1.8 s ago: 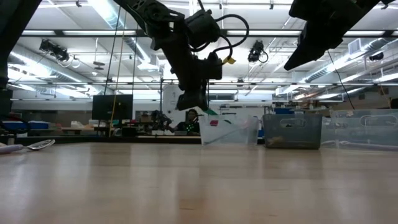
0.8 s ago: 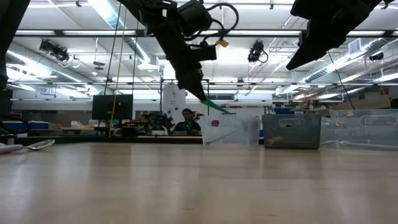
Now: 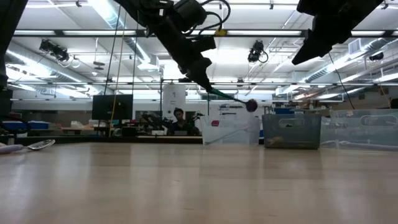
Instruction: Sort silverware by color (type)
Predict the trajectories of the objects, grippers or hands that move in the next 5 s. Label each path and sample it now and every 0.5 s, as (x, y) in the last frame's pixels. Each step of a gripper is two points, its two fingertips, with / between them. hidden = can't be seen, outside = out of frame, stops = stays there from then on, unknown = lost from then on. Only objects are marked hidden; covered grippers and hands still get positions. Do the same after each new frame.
green-handled spoon: (233, 98) (235, 110) (235, 110) (232, 120) (228, 135) stops
robot's left gripper: (211, 89)/(211, 89) (211, 104)/(211, 104) (212, 106)/(212, 106) (212, 106)/(213, 106) (204, 103)/(208, 104) (157, 112)/(161, 110) (90, 114)/(94, 112) (19, 108)/(23, 108) outside outside outside
robot's right gripper: (295, 60)/(293, 63) (302, 64)/(300, 67) (301, 63)/(299, 65) (299, 61)/(298, 64) (301, 62)/(299, 65) (308, 56)/(303, 60) (292, 50)/(288, 53) (261, 22)/(259, 25) stops

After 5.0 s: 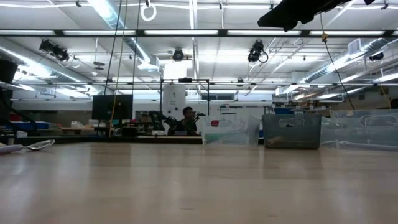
slim golden-brown spoon: hidden hidden (1, 145) (14, 112) (84, 92) (154, 71) (214, 46) (226, 16) (226, 14) (233, 19) (246, 45)
robot's left gripper: outside outside outside outside (95, 104)/(96, 104) (180, 82)/(181, 81) (220, 40)/(221, 39) outside (230, 0)/outside (223, 15)/(230, 6) (218, 29)/(227, 21)
robot's right gripper: (261, 20)/(259, 23) (261, 22)/(259, 24) (262, 23)/(259, 26) (262, 25)/(260, 27) (267, 46)/(265, 48) (266, 44)/(265, 48) (259, 33)/(257, 39) (230, 12)/(229, 20) (222, 15)/(222, 17) (228, 25)/(228, 26) (244, 53)/(245, 54)

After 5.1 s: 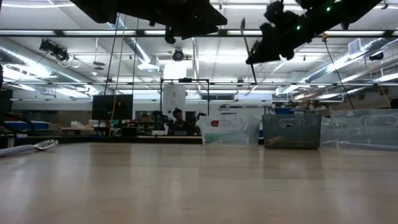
slim golden-brown spoon: (249, 52) (271, 91) (280, 107) (289, 123) (292, 137) (291, 141) stops
robot's left gripper: (218, 29)/(227, 22) (217, 35)/(226, 28) (219, 34)/(228, 27) (219, 35)/(227, 28) (218, 38)/(227, 31) (217, 42)/(226, 36) (219, 42)/(227, 35) (221, 39)/(229, 31) (221, 40)/(229, 32) (220, 41)/(229, 34) (219, 46)/(227, 40)
robot's right gripper: (247, 61)/(248, 62) (269, 95)/(270, 95) (280, 123)/(282, 123) (286, 133)/(287, 134) (286, 133)/(290, 134) (270, 112)/(274, 114) (259, 76)/(261, 81) (278, 64)/(277, 70) (327, 58)/(321, 66) outside outside

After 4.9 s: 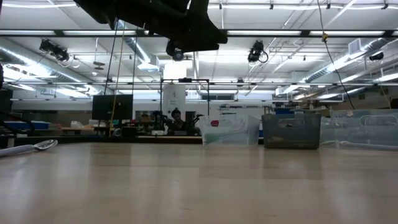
silver spoon with lavender handle: hidden hidden hidden hidden hidden hidden hidden (326, 54) (313, 55) (299, 53) (292, 49)
robot's left gripper: (219, 46)/(227, 40) (219, 47)/(227, 40) (219, 47)/(227, 40) (219, 47)/(227, 40) (219, 47)/(227, 40) (220, 46)/(228, 39) (229, 39)/(236, 26) (267, 34)/(275, 18) (288, 59)/(299, 44) (292, 67)/(303, 52) (294, 68)/(301, 58)
robot's right gripper: outside outside outside outside outside outside (359, 69)/(351, 63) (324, 56)/(320, 51) (314, 56)/(309, 52) (302, 56)/(298, 52) (291, 48)/(287, 44)

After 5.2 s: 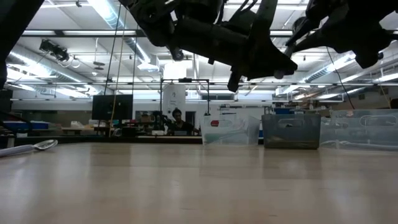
silver spoon with lavender handle: (290, 47) (289, 45) (288, 43) (290, 39) (293, 24) (298, 2) hidden hidden hidden hidden hidden
robot's left gripper: (295, 67)/(297, 64) (296, 63)/(298, 60) (293, 65)/(295, 62) (294, 61)/(297, 58) (300, 43)/(303, 40) (308, 8)/(311, 5) outside outside outside stops
robot's right gripper: (292, 50)/(288, 45) (297, 51)/(287, 38) (310, 53)/(300, 31) (306, 23)/(307, 15) outside/(313, 3) outside outside outside outside outside outside

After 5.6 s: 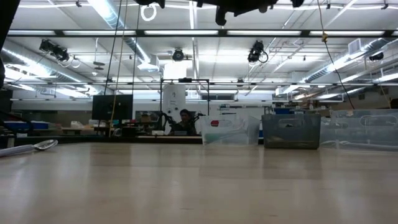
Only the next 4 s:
silver spoon with lavender handle: (266, 0) (251, 3) (243, 4) (244, 5) (248, 8) (260, 17) (279, 35) (298, 66) (315, 85)
robot's left gripper: outside (260, 14)/(262, 13) (251, 17)/(254, 16) (251, 17)/(254, 16) (247, 22)/(257, 19) (244, 32)/(254, 30) stops
robot's right gripper: outside outside outside outside outside (252, 11)/(254, 13) (271, 41)/(273, 41) (288, 67)/(291, 67) (309, 89)/(311, 89)

